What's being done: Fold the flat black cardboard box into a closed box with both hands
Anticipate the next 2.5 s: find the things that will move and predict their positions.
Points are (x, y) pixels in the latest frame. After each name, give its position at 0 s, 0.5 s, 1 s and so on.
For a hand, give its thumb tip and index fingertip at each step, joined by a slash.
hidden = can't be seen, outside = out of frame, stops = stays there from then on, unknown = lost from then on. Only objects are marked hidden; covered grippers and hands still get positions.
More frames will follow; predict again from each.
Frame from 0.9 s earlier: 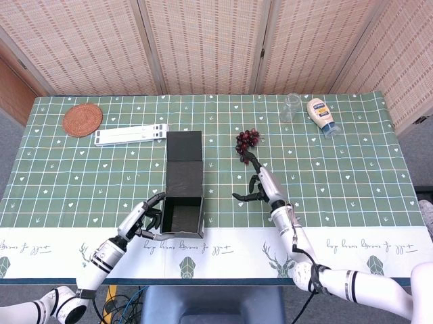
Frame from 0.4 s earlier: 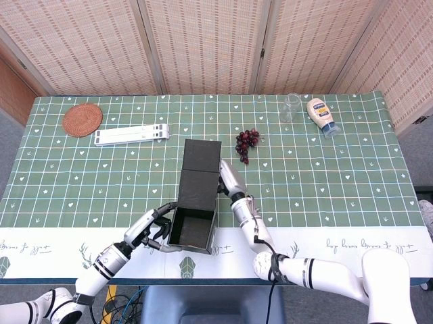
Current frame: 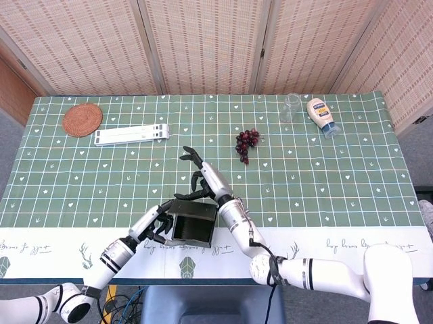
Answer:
black cardboard box: (193, 222) (190, 215) (180, 213) (179, 213) (178, 204) (175, 199)
left robot hand: (183, 243)/(173, 201) (174, 228)/(177, 189) (167, 225)/(161, 180) (159, 225)/(149, 182) (130, 214)/(114, 171) (122, 209)/(102, 166)
right robot hand: (175, 195)/(183, 148) (179, 211)/(179, 160) (183, 215)/(173, 172) (187, 221)/(169, 182) (189, 216)/(174, 192) (189, 213)/(176, 195)

